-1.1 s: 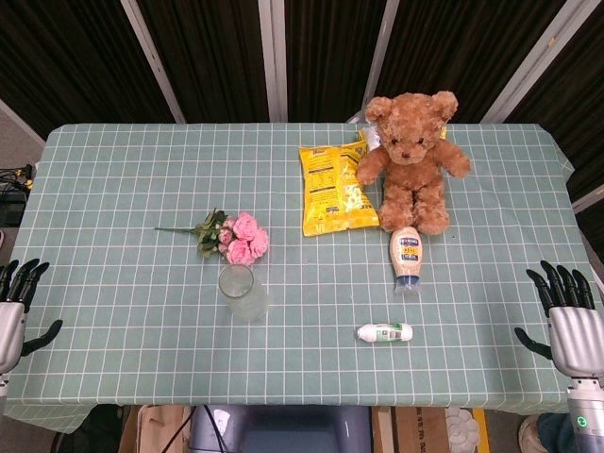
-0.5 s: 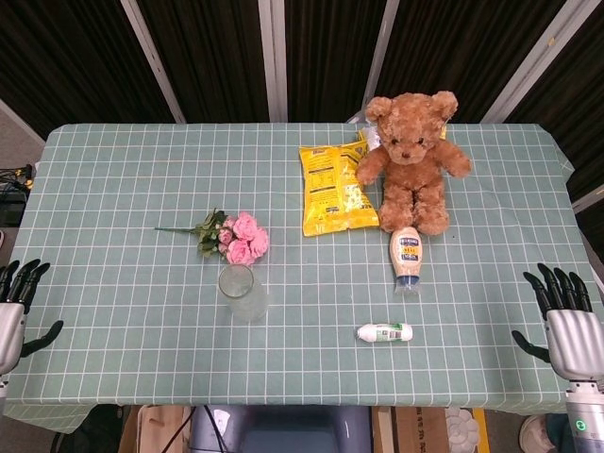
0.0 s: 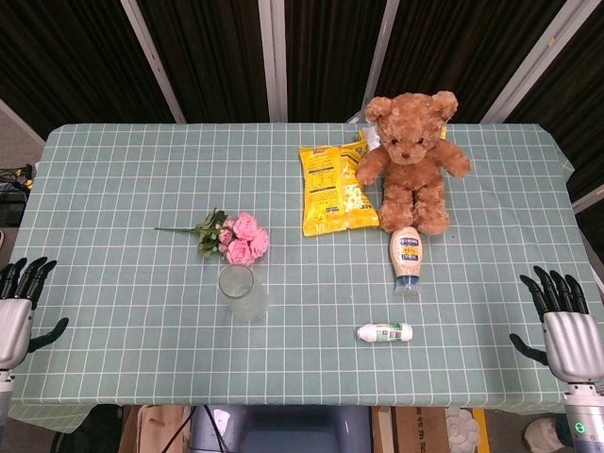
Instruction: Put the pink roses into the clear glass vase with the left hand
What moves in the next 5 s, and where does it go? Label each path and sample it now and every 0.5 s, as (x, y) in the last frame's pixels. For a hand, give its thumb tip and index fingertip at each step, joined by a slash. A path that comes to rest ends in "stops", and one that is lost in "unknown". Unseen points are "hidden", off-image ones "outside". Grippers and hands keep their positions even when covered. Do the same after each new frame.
pink rose bouquet: (226, 237) (226, 237) (226, 237) (226, 237) (226, 237) (227, 237) (230, 236) (225, 226) (190, 199) (176, 189) (194, 201)
left robot hand: (66, 320)/(55, 262) (101, 283)/(102, 223) (151, 253)/(158, 196) (187, 255)/(198, 198) (222, 261)/(235, 204) (228, 260)/(241, 209) (233, 256)/(242, 215) (227, 245)/(231, 206) (193, 225)/(198, 195) (179, 226)/(191, 204) (195, 249)/(214, 223)
right robot hand: (512, 335)/(522, 277) (508, 335)/(518, 277) (506, 336)/(515, 277) (504, 336)/(514, 277) (505, 335)/(514, 277) (506, 336)/(515, 278) (503, 337)/(512, 279) (502, 338)/(510, 280) (500, 340)/(507, 281) (500, 340)/(508, 281) (504, 338)/(514, 279)

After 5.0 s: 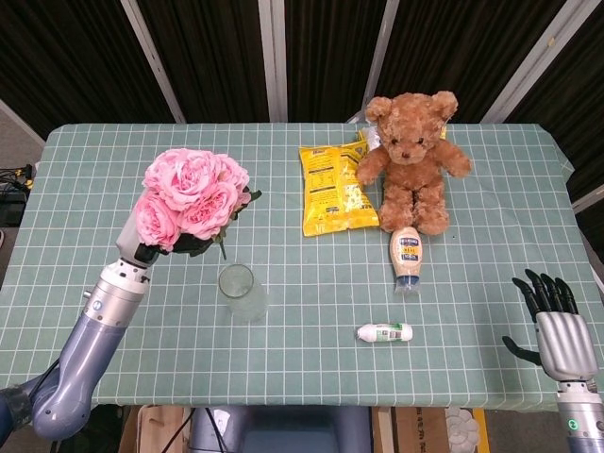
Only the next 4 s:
pink rose bouquet: (195, 202) (217, 214) (231, 234) (235, 252) (229, 263) (219, 268) (216, 263) (214, 255) (214, 255)
left robot hand: (196, 251)/(215, 225) (218, 262)/(237, 238) (229, 277)/(244, 255) (233, 289)/(247, 263) (223, 295)/(245, 244) (199, 294)/(227, 224) (148, 296)/(164, 234) (92, 310)/(96, 250) (73, 326)/(70, 270)

